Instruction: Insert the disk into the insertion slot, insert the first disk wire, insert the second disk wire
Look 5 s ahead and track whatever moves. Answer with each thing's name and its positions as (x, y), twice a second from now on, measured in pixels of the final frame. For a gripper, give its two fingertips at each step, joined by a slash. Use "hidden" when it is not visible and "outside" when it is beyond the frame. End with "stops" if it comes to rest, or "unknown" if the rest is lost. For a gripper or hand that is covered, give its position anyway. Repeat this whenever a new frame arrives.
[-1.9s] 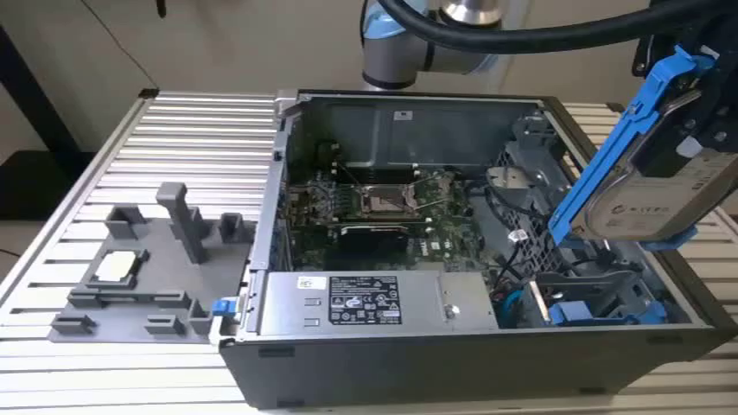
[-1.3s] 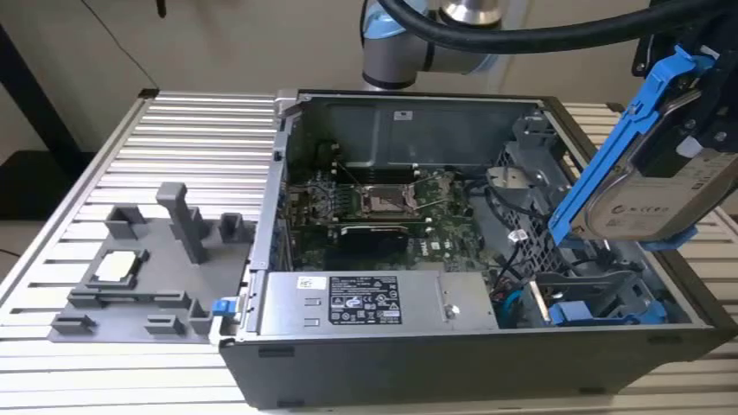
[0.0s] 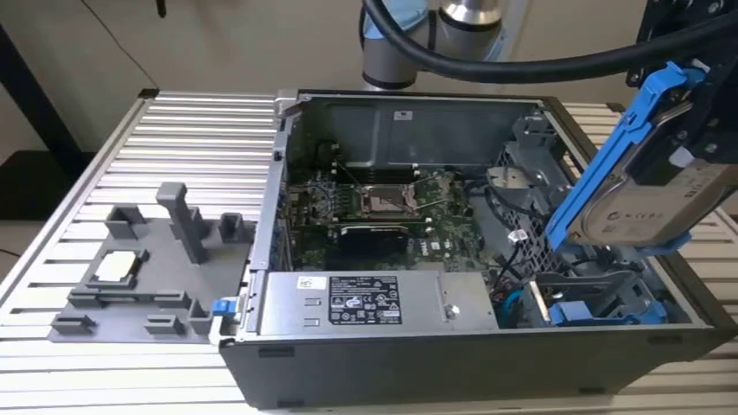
hard disk in blue caddy: (657, 169) (651, 182) (646, 191) (641, 197) (638, 204) (634, 211) (631, 217) (628, 224) (624, 231) (620, 239) (616, 245)
gripper: (629, 159)/(648, 181) (627, 168)/(645, 189) (626, 175)/(644, 197) (624, 180)/(641, 202) (621, 185)/(638, 207) (617, 192)/(634, 213) (615, 198)/(632, 220) (615, 205)/(631, 226) (612, 212)/(628, 233) (609, 219)/(624, 240) (606, 225)/(620, 246)

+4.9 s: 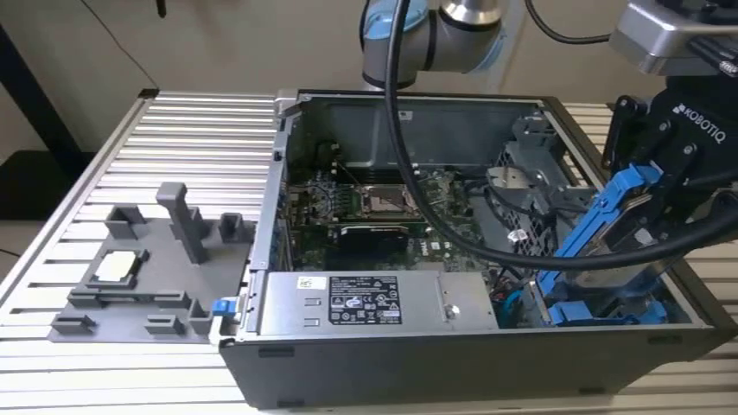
hard disk in blue caddy: (617, 244) (614, 249) (612, 252) (609, 255) (604, 258) (598, 266) (593, 278) (587, 290) (581, 302) stops
gripper: (606, 224)/(621, 246) (607, 227)/(622, 248) (604, 231)/(619, 252) (600, 234)/(614, 255) (593, 235)/(606, 255) (588, 239)/(601, 259) (584, 245)/(596, 264) (583, 246)/(595, 266) (583, 246)/(595, 266) (581, 242)/(598, 269) (587, 235)/(604, 262)

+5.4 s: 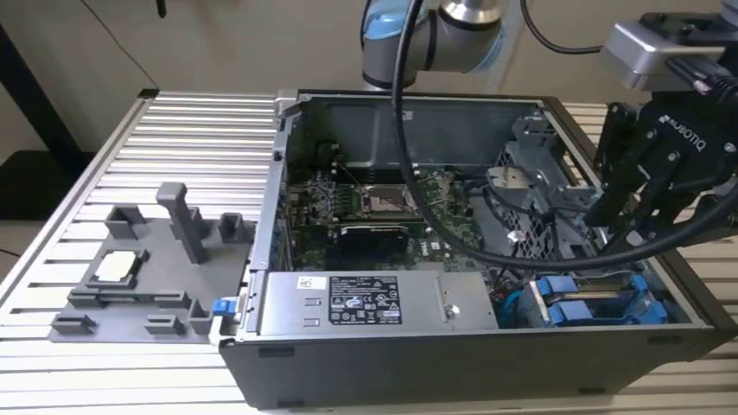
gripper: (596, 223)/(614, 250) (606, 219)/(625, 246) (621, 218)/(641, 244) (632, 215)/(654, 241) (627, 215)/(650, 240) (620, 213)/(642, 238) (612, 211)/(634, 235) (610, 209)/(632, 234) (610, 209)/(632, 233) (616, 216)/(625, 227) (617, 218)/(623, 225)

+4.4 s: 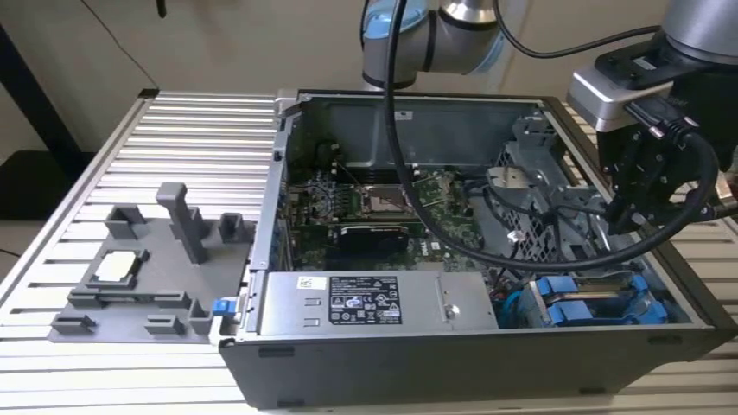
gripper: (615, 215)/(626, 228) (617, 218)/(623, 225) (617, 220)/(624, 227) (617, 222)/(623, 229) (617, 223)/(624, 230) (616, 227)/(622, 234) (615, 231)/(619, 239) (614, 234)/(619, 242) (618, 236)/(622, 243) (622, 237)/(627, 245) (624, 238)/(628, 245)

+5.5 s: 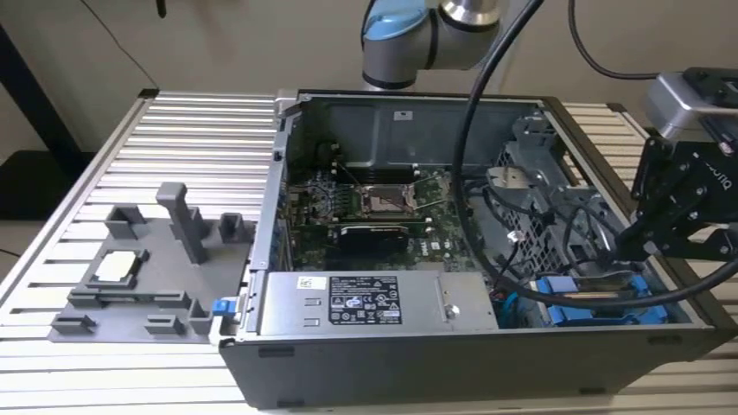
gripper: (627, 245)/(631, 253) (627, 248)/(631, 256) (624, 254)/(628, 262) (620, 259)/(624, 267) (617, 262)/(621, 270) (615, 264)/(620, 272) (614, 264)/(619, 272) (615, 266)/(620, 274) (615, 267)/(619, 275) stops

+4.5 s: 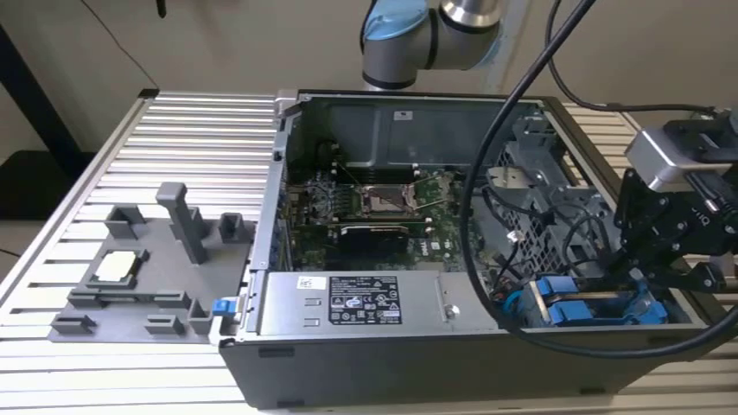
gripper: (614, 268)/(618, 276) (611, 271)/(616, 279) (610, 271)/(616, 280) (618, 258)/(627, 272) (631, 244)/(641, 259) (643, 230)/(653, 245) (645, 229)/(655, 244) (639, 221)/(649, 236) (626, 206)/(636, 220) (619, 198)/(628, 211) (600, 198)/(608, 210)

